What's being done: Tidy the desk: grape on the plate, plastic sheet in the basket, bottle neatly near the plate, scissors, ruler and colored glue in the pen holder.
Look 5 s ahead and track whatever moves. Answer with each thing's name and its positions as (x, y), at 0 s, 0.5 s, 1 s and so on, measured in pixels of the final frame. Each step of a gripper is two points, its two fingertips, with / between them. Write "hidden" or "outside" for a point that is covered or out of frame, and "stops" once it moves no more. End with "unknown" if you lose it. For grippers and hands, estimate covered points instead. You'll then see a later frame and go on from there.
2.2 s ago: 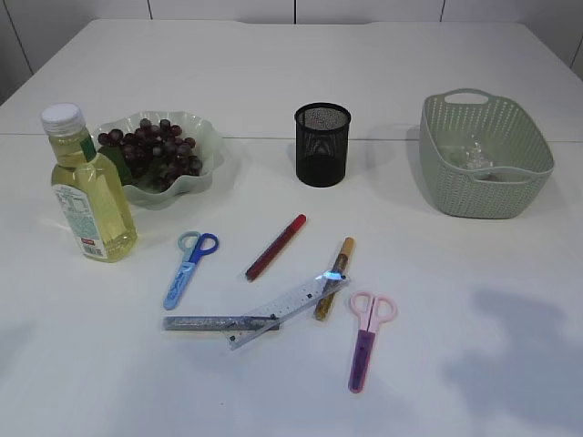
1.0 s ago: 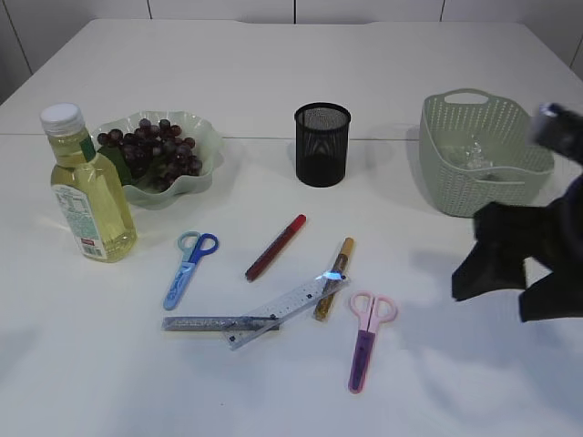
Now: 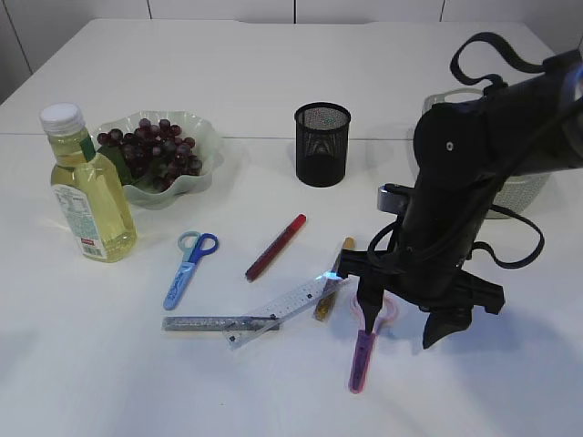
robot's right gripper: (370, 329)/(423, 341) (360, 337)/(411, 351) (343, 329)/(392, 338) (343, 332)/(392, 339) (349, 346)/(399, 352) (347, 351)/(396, 358) (355, 341)/(403, 351) (356, 340)/(405, 350) (355, 338)/(402, 347) (359, 336)/(394, 341) (363, 337)/(386, 340)

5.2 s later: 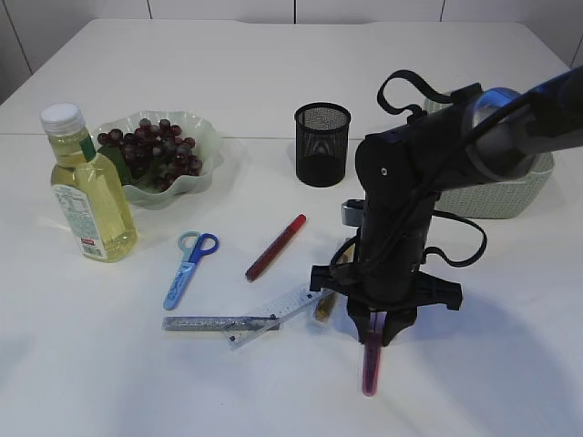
pink scissors: (374, 341) (378, 346) (381, 352) (379, 338) (377, 300) (367, 219) (356, 138) (343, 82) (327, 70) (318, 62) (325, 69)
robot's right gripper: (365, 338)/(384, 340) (372, 344)/(388, 345) (373, 347)/(390, 347) (367, 333)/(383, 330) (377, 306)/(392, 303) (373, 216)/(388, 212) (344, 135)/(359, 132) (330, 78)/(343, 74) (317, 48)/(328, 44) (311, 62)/(322, 57) (319, 67)/(330, 63)

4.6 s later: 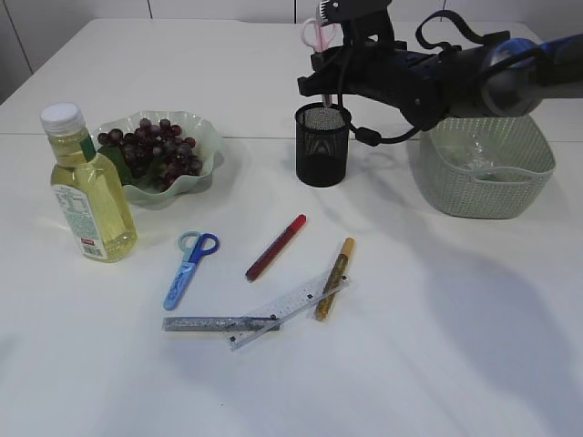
pink scissors: (322, 64) (325, 69) (325, 71) (311, 76) (313, 103) (316, 130) (318, 147) stops
robot's left gripper: outside outside outside outside outside outside outside outside outside outside (44, 161)/(86, 170)
robot's right gripper: (317, 61)/(328, 57) (319, 69)/(329, 64) (318, 69)/(329, 65) (306, 73)/(316, 69) (306, 79)/(319, 74) (308, 94)/(326, 87) (325, 44)/(346, 40) (356, 43)/(380, 41) (374, 30)/(400, 28) (453, 84)/(485, 80) (507, 114)/(541, 109)

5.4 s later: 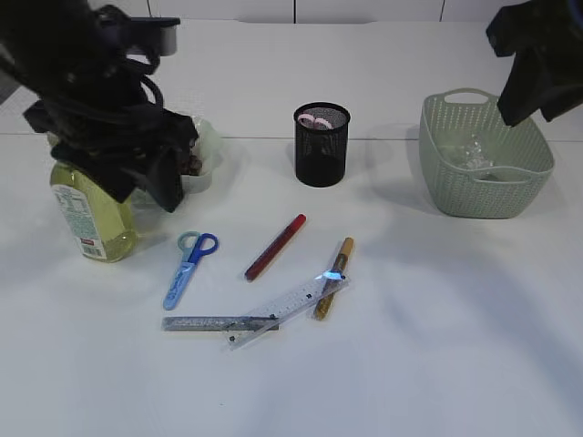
robot's left gripper: (125, 195)/(167, 202) (166, 220)/(201, 225) (176, 243)/(208, 247) (167, 235)/(200, 237) (170, 256)/(202, 258) (169, 261)/(200, 262) (170, 267)/(201, 268) (176, 261)/(206, 262) (175, 264)/(205, 264) stops

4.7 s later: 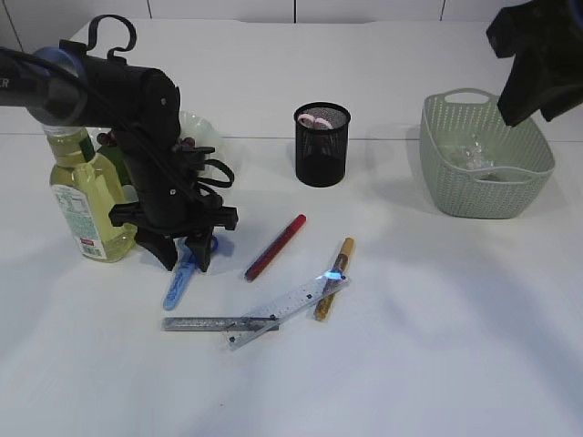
blue scissors: (189, 267) (189, 267) (189, 267) (190, 268) (192, 268) (192, 269) (187, 276) (185, 270) (192, 264) (198, 249) (202, 223)
robot's left gripper: (178, 266)/(205, 267) (178, 267)/(206, 268) (179, 271)/(206, 272) (184, 271)/(203, 271) (187, 271)/(199, 272) (187, 272)/(198, 273) (180, 281)/(192, 282) (180, 267)/(192, 269) (182, 266)/(193, 268) (188, 268)/(199, 272) (189, 234)/(200, 236)

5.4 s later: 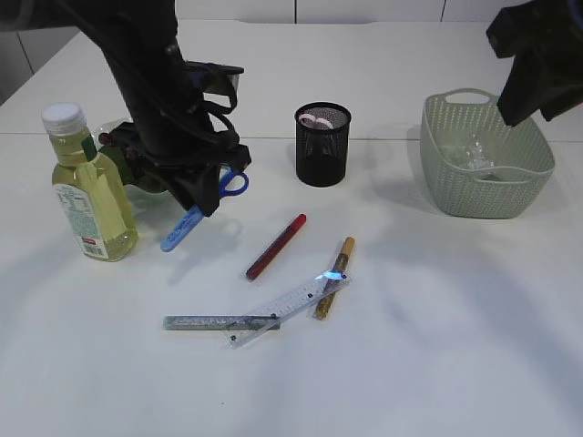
blue scissors: (205, 205) (237, 139) (273, 68) (315, 36) (325, 30) (334, 37) (329, 58) (325, 67) stops
robot's left gripper: (197, 208)/(209, 211) (228, 150)/(240, 153) (265, 57)/(277, 58) (311, 33)/(323, 34) (323, 32)/(334, 32) (332, 37)/(343, 38) (327, 62)/(337, 63) (323, 71)/(334, 71) stops
robot's right gripper: (508, 112)/(542, 107) (508, 112)/(542, 107) (509, 113)/(542, 108) (517, 111)/(551, 105) (524, 109)/(558, 102) (527, 109)/(561, 101) stops

